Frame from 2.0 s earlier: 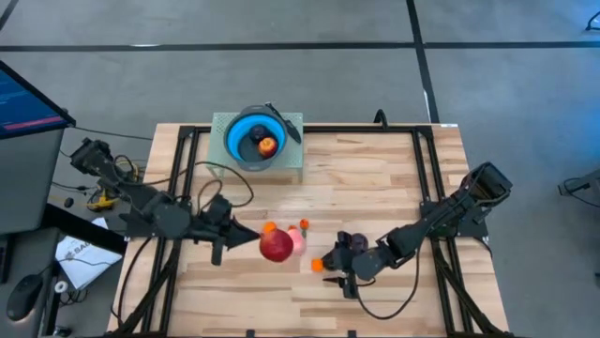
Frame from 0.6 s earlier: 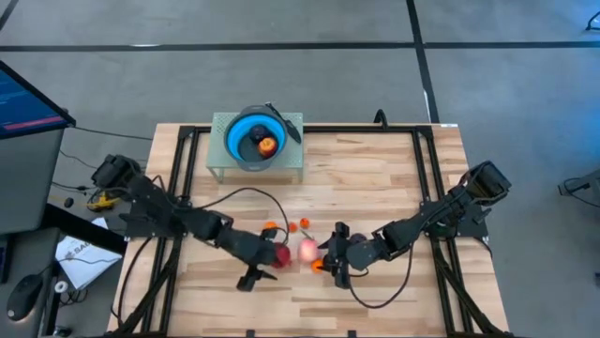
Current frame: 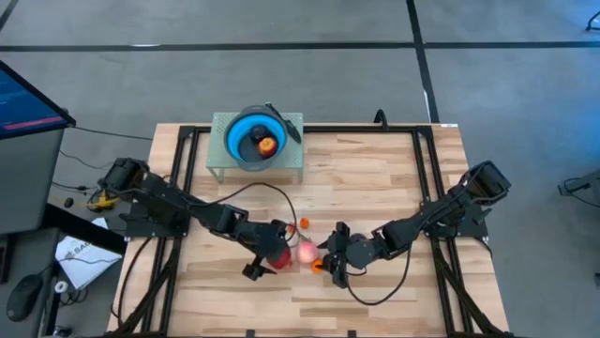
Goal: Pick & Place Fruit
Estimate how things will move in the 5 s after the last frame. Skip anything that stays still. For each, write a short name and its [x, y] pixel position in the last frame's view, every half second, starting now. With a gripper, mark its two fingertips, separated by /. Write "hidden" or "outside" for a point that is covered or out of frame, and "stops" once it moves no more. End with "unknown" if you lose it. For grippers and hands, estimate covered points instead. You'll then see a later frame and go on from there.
red pomegranate: [278, 256] [277, 255] [274, 249] [270, 220] [247, 144] [242, 129] [241, 132] [244, 138] [246, 144] stops
robot's left gripper: [288, 250]/[276, 273] [287, 247]/[274, 267] [285, 240]/[276, 261] [279, 207]/[282, 234] [243, 126]/[261, 144] [238, 119]/[257, 132] [235, 120]/[255, 132] [233, 117]/[254, 130] [243, 151]/[254, 171] [264, 238]/[268, 258] [284, 255]/[290, 271]
robot's right gripper: [315, 266]/[317, 249] [315, 267]/[317, 249] [316, 270]/[318, 252] [316, 270]/[318, 252] [314, 270]/[315, 252] [314, 270]/[315, 252] [315, 271]/[315, 252] [314, 270]/[315, 252] [317, 263]/[319, 245] [322, 255]/[324, 236] [316, 256]/[318, 237]

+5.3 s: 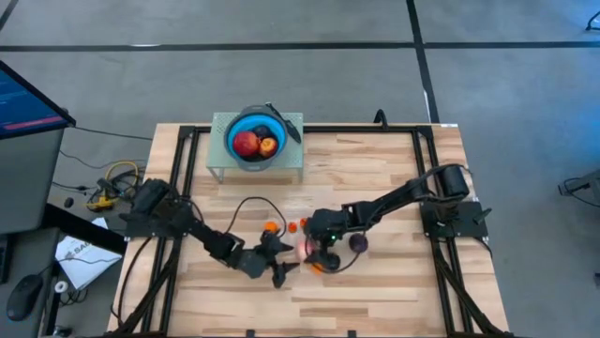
pink peach: [307, 251] [305, 254] [304, 250] [302, 257] [303, 255] [300, 252] [297, 248] [298, 248] [301, 249] [310, 235] [281, 154]
robot's left gripper: [293, 250]/[299, 264] [293, 250]/[299, 265] [295, 249]/[299, 266] [292, 240]/[297, 255] [289, 237]/[295, 251] [278, 237]/[285, 250] [278, 234]/[286, 247] [279, 233]/[286, 246] [281, 237]/[287, 250] [271, 231]/[275, 247] [273, 232]/[280, 246]
robot's right gripper: [304, 263]/[305, 244] [304, 267]/[302, 247] [302, 262]/[301, 241] [312, 258]/[311, 234] [308, 270]/[309, 246] [302, 263]/[306, 240] [298, 259]/[301, 236] [295, 256]/[298, 234] [299, 259]/[301, 239] [311, 247]/[312, 225] [280, 160]/[288, 139]

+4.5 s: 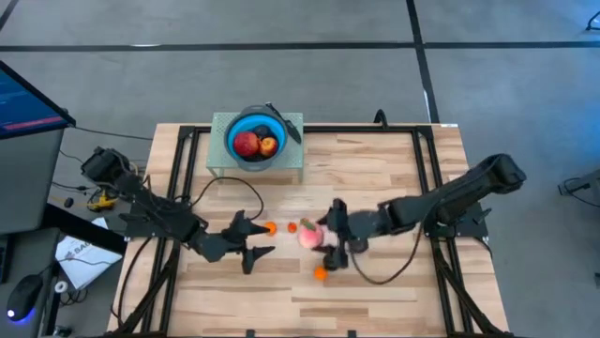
pink peach: [310, 235] [281, 154] [273, 137] [272, 136] [273, 134] [274, 131] [271, 128] stops
robot's right gripper: [311, 247]/[312, 225] [280, 160]/[288, 139] [271, 143]/[279, 125] [270, 146]/[279, 127] [269, 147]/[278, 126] [270, 140]/[281, 119] [268, 134]/[280, 114] [266, 137]/[277, 117] [318, 196]/[319, 169] [367, 248]/[366, 222] [358, 253]/[359, 229]

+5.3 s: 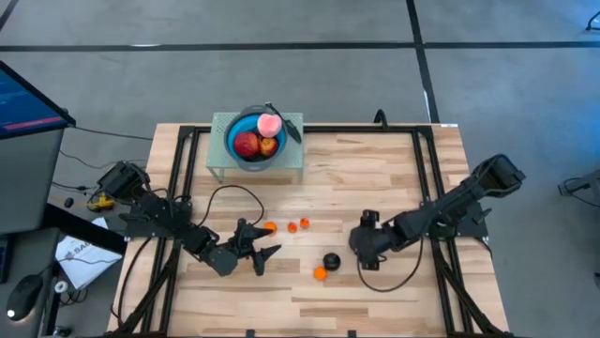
dark purple plum: [358, 243] [350, 244] [341, 246] [334, 246] [330, 240] [330, 241] [330, 241] [329, 243] [322, 240] [286, 219] [234, 163]
robot's left gripper: [274, 232]/[281, 246] [284, 241]/[288, 259] [310, 281]/[305, 302] [323, 255]/[323, 278] [329, 247]/[331, 268] [333, 232]/[337, 254] [333, 233]/[337, 254] [333, 236]/[336, 256] [323, 227]/[327, 246] [295, 223]/[306, 243] [214, 125]/[237, 140]
robot's right gripper: [354, 253]/[355, 231] [345, 260]/[344, 242] [348, 255]/[335, 238] [339, 258]/[325, 241] [334, 251]/[321, 233] [334, 251]/[321, 233] [334, 251]/[321, 233] [336, 255]/[319, 236] [330, 247]/[317, 233] [339, 250]/[336, 234] [330, 238]/[328, 220]

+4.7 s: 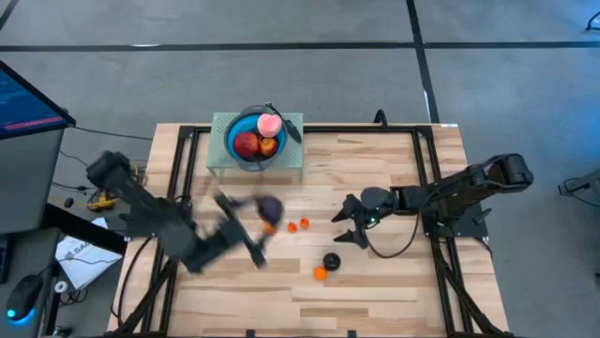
dark purple plum: [269, 209] [211, 131] [247, 160] [245, 130] [250, 121] stops
robot's left gripper: [268, 191]/[283, 215] [205, 121]/[227, 134] [244, 145]/[258, 162] [243, 113]/[258, 121] [247, 117]/[261, 124] [246, 117]/[261, 124] [244, 114]/[261, 122] [234, 117]/[248, 128] [259, 202]/[265, 221] [261, 220]/[267, 236] [267, 217]/[275, 234]

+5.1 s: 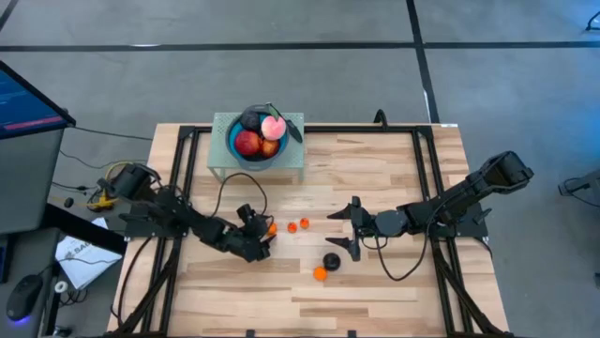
small orange: [270, 228] [271, 228] [268, 222] [259, 201] [231, 131] [233, 128] stops
robot's left gripper: [268, 218]/[275, 235] [271, 222]/[276, 233] [273, 229]/[277, 240] [256, 185]/[263, 197] [228, 126]/[239, 131] [232, 124]/[241, 127] [232, 125]/[245, 129] [228, 122]/[244, 127] [246, 148]/[256, 161] [265, 235]/[266, 254] [278, 257]/[281, 273]
robot's right gripper: [325, 239]/[327, 218] [325, 239]/[327, 218] [325, 239]/[327, 218] [325, 238]/[327, 218] [324, 233]/[327, 214] [324, 233]/[327, 214] [324, 234]/[327, 214] [324, 234]/[327, 214] [324, 233]/[327, 214] [324, 233]/[327, 214] [333, 250]/[330, 230]

